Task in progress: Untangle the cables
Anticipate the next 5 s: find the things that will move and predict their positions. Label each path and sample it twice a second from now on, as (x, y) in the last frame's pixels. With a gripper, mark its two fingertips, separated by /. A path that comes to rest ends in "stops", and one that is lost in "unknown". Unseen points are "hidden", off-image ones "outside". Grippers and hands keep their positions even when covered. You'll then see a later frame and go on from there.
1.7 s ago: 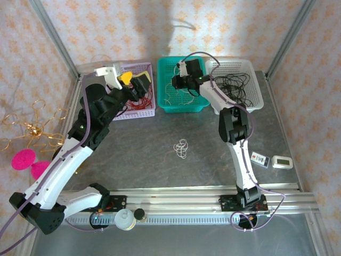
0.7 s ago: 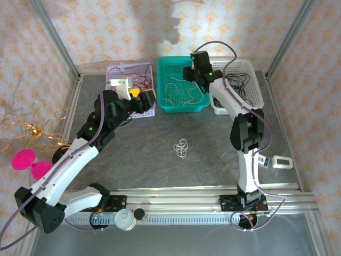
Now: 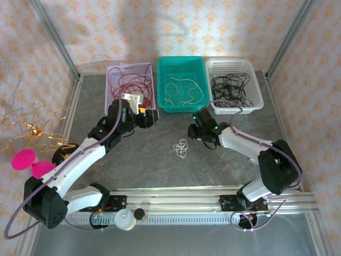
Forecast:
white cable: (181, 149) (180, 149) (180, 149) (180, 148) (180, 147) (179, 147) (179, 146) (180, 145) (181, 143) (181, 141) (181, 140)
white cable: (181, 148) (180, 148) (180, 148) (180, 148) (179, 147) (179, 146) (179, 146) (179, 145) (180, 143) (181, 141) (181, 139)
robot's left gripper: (145, 110)/(157, 111) (146, 114)/(158, 116) (146, 117)/(157, 119) (147, 124)/(157, 127) (147, 125)/(157, 127) (148, 126)/(158, 128) (149, 125)/(159, 127) (149, 127)/(158, 129) (153, 141)/(159, 143) (166, 142)/(170, 147) (178, 141)/(181, 145)
robot's right gripper: (191, 131)/(196, 132) (186, 140)/(190, 141) (183, 141)/(187, 142) (183, 143)/(187, 143) (179, 160)/(184, 159) (180, 153)/(185, 152) (179, 153)/(183, 152) (181, 148)/(182, 148) (185, 142)/(186, 142) (183, 135)/(184, 135) (183, 137)/(183, 137)

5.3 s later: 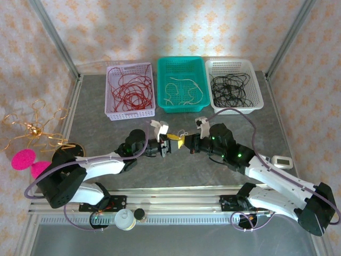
white cable: (181, 139) (180, 137) (178, 135) (177, 134) (179, 132) (174, 137) (166, 146) (169, 140) (162, 142) (160, 139) (157, 123)
white cable: (182, 138) (180, 137) (178, 136) (178, 135) (182, 133) (174, 143) (162, 155) (168, 146) (157, 152) (156, 150) (159, 149)
robot's left gripper: (180, 138)/(182, 140) (178, 130)/(178, 130) (174, 131)/(174, 131) (173, 133)/(173, 133) (175, 136)/(175, 136) (168, 128)/(168, 128) (165, 128)/(165, 128) (166, 130)/(166, 130) (166, 127)/(166, 127) (163, 116)/(163, 116) (157, 110)/(157, 110)
robot's right gripper: (183, 138)/(183, 138) (185, 138)/(185, 138) (179, 136)/(184, 133) (178, 131)/(181, 130) (179, 127)/(184, 127) (189, 137)/(191, 138) (189, 141)/(195, 139) (174, 139)/(180, 130) (157, 141)/(161, 138) (155, 137)/(156, 136) (155, 135)/(156, 134)

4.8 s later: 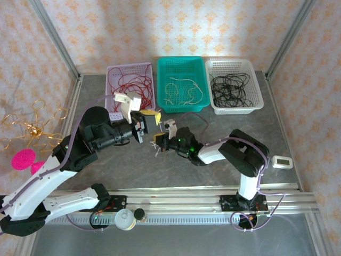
white cable: (159, 135) (153, 104) (153, 115) (163, 114) (184, 102) (176, 84) (180, 87) (181, 93) stops
robot's left gripper: (159, 114)/(159, 114) (144, 90)/(144, 90) (149, 88)/(149, 88) (160, 95)/(160, 95) (184, 81)/(184, 81) (183, 54)/(183, 54) (185, 68)/(185, 68) (169, 92)/(178, 91) (143, 113)/(153, 112) (133, 132)/(141, 131) (133, 135)/(141, 134)
robot's right gripper: (155, 137)/(155, 137) (160, 140)/(161, 139) (164, 139)/(169, 137) (184, 129)/(193, 124) (190, 125)/(200, 121) (200, 135)/(210, 133) (199, 139)/(209, 138) (196, 144)/(204, 143) (180, 153)/(187, 150) (169, 161)/(173, 154) (167, 155)/(170, 149)

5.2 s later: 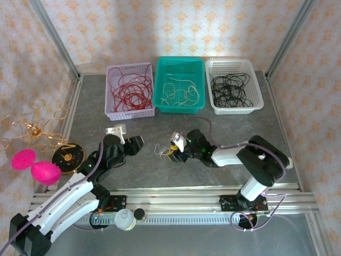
white cable: (162, 151) (162, 151) (162, 147) (164, 145) (164, 145) (164, 145) (164, 142) (163, 137) (166, 125) (184, 91) (188, 86)
robot's left gripper: (133, 139)/(141, 137) (134, 144)/(141, 142) (135, 149)/(142, 146) (148, 151)/(153, 148) (149, 142)/(154, 143) (155, 140)/(159, 143) (158, 139)/(158, 139) (159, 133)/(159, 133) (155, 118)/(155, 118) (176, 84)/(176, 84) (179, 71)/(179, 71)
robot's right gripper: (168, 154)/(171, 148) (168, 153)/(172, 147) (165, 145)/(165, 145) (168, 143)/(168, 142) (168, 141)/(168, 141) (168, 144)/(168, 144) (169, 144)/(169, 143) (172, 129)/(172, 129) (196, 123)/(200, 121) (200, 114)/(211, 112) (214, 106)/(227, 107)

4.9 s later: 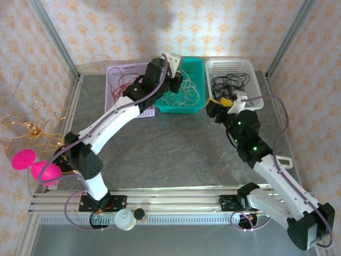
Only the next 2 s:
white cable: (187, 85) (188, 91) (187, 95) stops
robot's left gripper: (178, 73)/(178, 73) (181, 78)/(189, 81) (154, 87)/(173, 91) (100, 131)/(118, 129) (98, 123)/(116, 121)
robot's right gripper: (210, 99)/(221, 100) (231, 124)/(244, 129) (237, 130)/(254, 136) (233, 121)/(251, 126) (235, 115)/(253, 121)

